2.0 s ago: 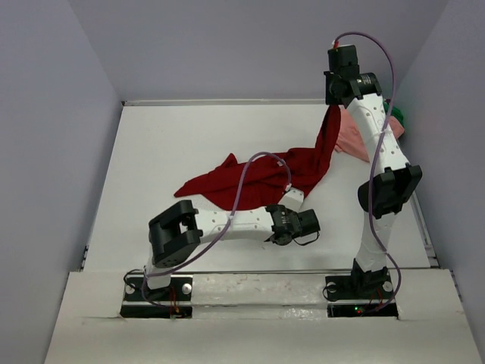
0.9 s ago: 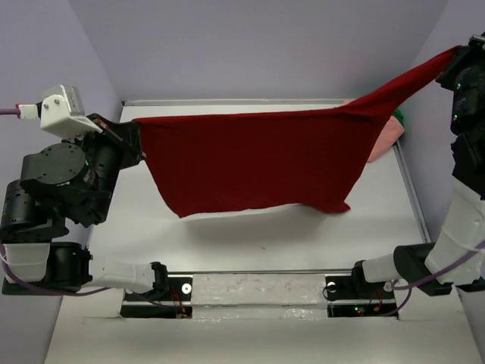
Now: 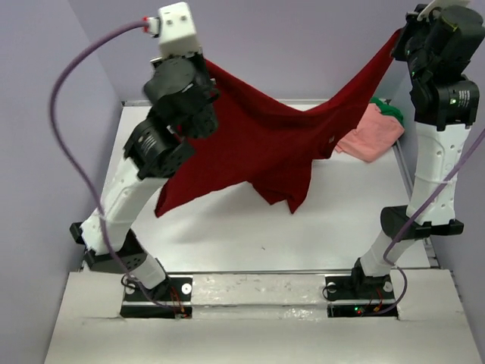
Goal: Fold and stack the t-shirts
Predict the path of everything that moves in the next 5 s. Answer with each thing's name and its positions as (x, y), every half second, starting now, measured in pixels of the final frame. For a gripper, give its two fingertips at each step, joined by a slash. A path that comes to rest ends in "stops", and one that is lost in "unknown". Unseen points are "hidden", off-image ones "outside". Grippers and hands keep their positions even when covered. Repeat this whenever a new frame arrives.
dark red t-shirt: (265, 138) (269, 112) (292, 100) (295, 151) (259, 141) (264, 99) (301, 92) (255, 164) (254, 139) (262, 102) (295, 117)
robot's left gripper: (185, 54)/(185, 54) (151, 56)/(151, 56) (124, 62)/(124, 62) (126, 77)/(126, 77) (152, 27)/(152, 27) (137, 34)/(137, 34) (113, 53)/(113, 53) (137, 69)/(137, 69) (152, 48)/(152, 48) (148, 36)/(148, 36) (128, 73)/(128, 73)
robot's right gripper: (403, 27)/(403, 27) (397, 27)/(397, 27) outside outside (392, 3)/(392, 3) (371, 6)/(371, 6) (476, 1)/(476, 1) outside outside (354, 20)/(354, 20) (468, 30)/(468, 30)

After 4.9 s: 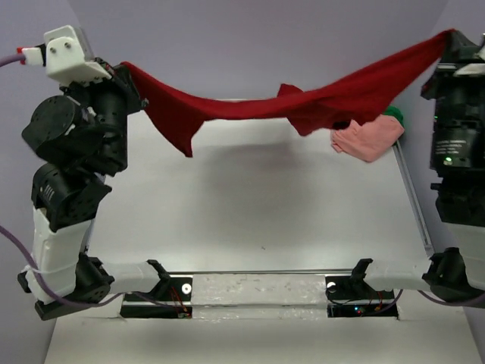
dark red t-shirt: (303, 99) (264, 190) (252, 184) (247, 172) (246, 172) (246, 170) (246, 167) (244, 165) (245, 168) (253, 157) (286, 129)
robot's left gripper: (131, 63)/(131, 63) (160, 82)/(160, 82) (160, 106)/(160, 106) (163, 114)/(163, 114) (166, 118)/(166, 118) (166, 113)/(166, 113) (160, 107)/(160, 107) (160, 111)/(160, 111) (166, 115)/(166, 115) (172, 111)/(172, 111) (127, 78)/(127, 78)
robot's right gripper: (447, 23)/(447, 23) (384, 28)/(384, 28) (354, 50)/(354, 50) (328, 100)/(328, 100) (331, 101)/(331, 101) (328, 99)/(328, 99) (336, 87)/(336, 87) (336, 91)/(336, 91) (333, 101)/(333, 101) (338, 90)/(338, 90) (430, 61)/(430, 61)

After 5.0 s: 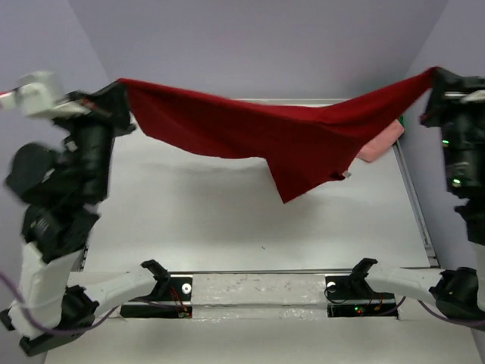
dark red t-shirt: (286, 129) (266, 147) (265, 154) (259, 137) (264, 130) (276, 114) (242, 154) (243, 135) (261, 121) (246, 158) (261, 144)
robot's left gripper: (127, 78)/(127, 78) (94, 93)/(94, 93) (142, 78)/(142, 78) (57, 84)/(57, 84) (153, 77)/(153, 77) (90, 66)/(90, 66) (135, 58)/(135, 58) (119, 59)/(119, 59) (118, 66)/(118, 66) (144, 58)/(144, 58) (179, 47)/(179, 47)
robot's right gripper: (431, 61)/(431, 61) (458, 45)/(458, 45) (387, 19)/(387, 19) (424, 17)/(424, 17) (403, 22)/(403, 22) outside (335, 35)/(335, 35) (409, 35)/(409, 35) (392, 35)/(392, 35) (386, 7)/(386, 7) (359, 33)/(359, 33)

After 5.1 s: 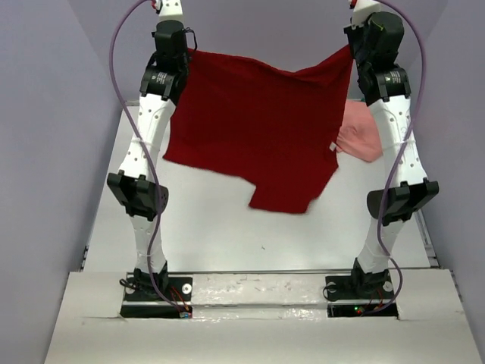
dark red t-shirt: (259, 125) (252, 148) (245, 170) (258, 139) (269, 79) (292, 114) (277, 152) (265, 105) (272, 93) (281, 110) (269, 165)
robot's left gripper: (172, 45)/(172, 45) (135, 50)/(135, 50) (135, 67)/(135, 67) (177, 44)/(177, 44) (180, 27)/(180, 27) (170, 52)/(170, 52) (149, 4)/(149, 4) (145, 14)/(145, 14) (153, 18)/(153, 18) (116, 26)/(116, 26) (164, 13)/(164, 13)
robot's right gripper: (361, 30)/(361, 30) (419, 18)/(419, 18) (375, 21)/(375, 21) (362, 9)/(362, 9) (354, 8)/(354, 8) (422, 1)/(422, 1) outside outside outside outside outside

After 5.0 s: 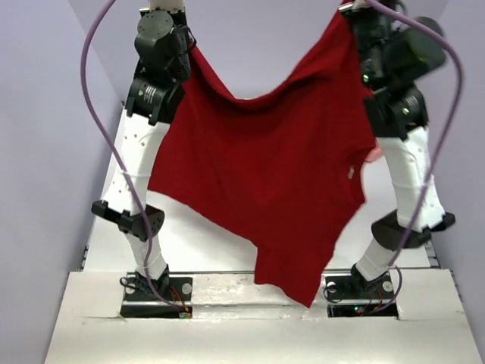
dark red t-shirt: (269, 165) (246, 85) (250, 61) (262, 115) (270, 141) (273, 125) (276, 109) (255, 170) stops
robot's left gripper: (166, 11)/(166, 11) (143, 15)/(143, 15) outside outside (145, 18)/(145, 18) (132, 6)/(132, 6) (67, 8)/(67, 8) (144, 46)/(144, 46) (164, 109)/(164, 109) (177, 116)/(177, 116) (179, 111)/(179, 111)
robot's right gripper: outside outside outside outside outside outside outside outside (325, 60)/(325, 60) (312, 87)/(312, 87) (315, 82)/(315, 82)

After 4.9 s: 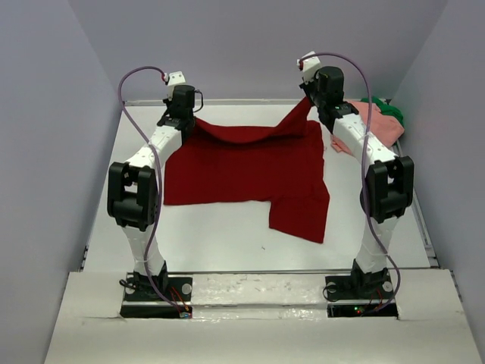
dark red t-shirt: (254, 171) (255, 159) (254, 163) (253, 163) (253, 164) (253, 167) stops
robot's left gripper: (178, 112)/(178, 112) (173, 99)/(173, 99) (176, 103)/(176, 103) (172, 104)/(172, 104) (172, 111)/(172, 111) (169, 118)/(171, 117) (170, 121)/(178, 119) (162, 129)/(178, 124) (160, 132)/(178, 125) (160, 124)/(178, 117) (161, 121)/(179, 113)
robot's right gripper: (314, 87)/(314, 87) (319, 58)/(319, 58) (316, 73)/(316, 73) (317, 70)/(317, 70) (318, 89)/(318, 89) (311, 88)/(311, 88) (311, 95)/(311, 95) (312, 104)/(312, 104) (316, 110)/(316, 110) (320, 128)/(320, 128) (312, 147)/(324, 143)

